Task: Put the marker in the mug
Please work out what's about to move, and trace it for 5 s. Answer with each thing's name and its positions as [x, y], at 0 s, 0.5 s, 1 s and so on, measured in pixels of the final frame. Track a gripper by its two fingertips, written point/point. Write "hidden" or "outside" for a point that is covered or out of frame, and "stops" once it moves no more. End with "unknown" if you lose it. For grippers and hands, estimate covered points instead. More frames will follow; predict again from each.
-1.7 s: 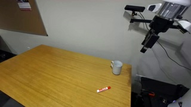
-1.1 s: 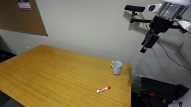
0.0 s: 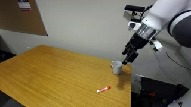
gripper: [123, 54]/[123, 63] [119, 62]/[123, 72] [115, 68]/[119, 79] [113, 75]/[118, 86] [110, 80]/[115, 90] [109, 81]/[114, 91] [109, 83]/[114, 94] [107, 84]/[112, 94] [103, 83]/[108, 92] stops

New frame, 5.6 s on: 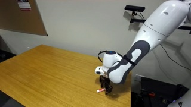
red and white marker: [104, 89] [103, 89] [102, 88] [99, 85] [97, 78] [95, 71] [93, 69] [96, 69] [97, 62] [99, 58] [102, 53]
gripper: [102, 87]/[107, 93] [103, 89]/[104, 91] [102, 88]/[103, 90] [98, 84]/[99, 86] [96, 76]/[97, 78] [94, 69]/[95, 71] [93, 68]/[93, 70] [95, 68]/[95, 70] [97, 61]/[97, 63] [99, 56]/[98, 58] [102, 52]/[102, 54]

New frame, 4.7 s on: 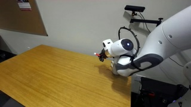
red and white marker: [100, 56] [104, 51] [107, 48] [111, 48] [113, 49] [114, 53] [115, 56] [116, 57] [117, 61] [117, 67] [117, 67]
gripper: [100, 54]/[99, 56] [105, 50]/[104, 52] [108, 46]/[106, 48] [112, 47]/[111, 48] [114, 48]/[113, 49] [116, 52]/[114, 54] [115, 54]/[114, 56] [116, 56]/[114, 57] [119, 56]/[116, 58] [121, 55]/[114, 59] [119, 51]/[111, 55]

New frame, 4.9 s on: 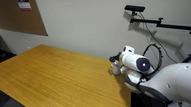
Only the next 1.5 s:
gripper: [119, 53]/[111, 57] [117, 47]/[109, 52] [112, 47]/[105, 53] [106, 57]/[102, 64]

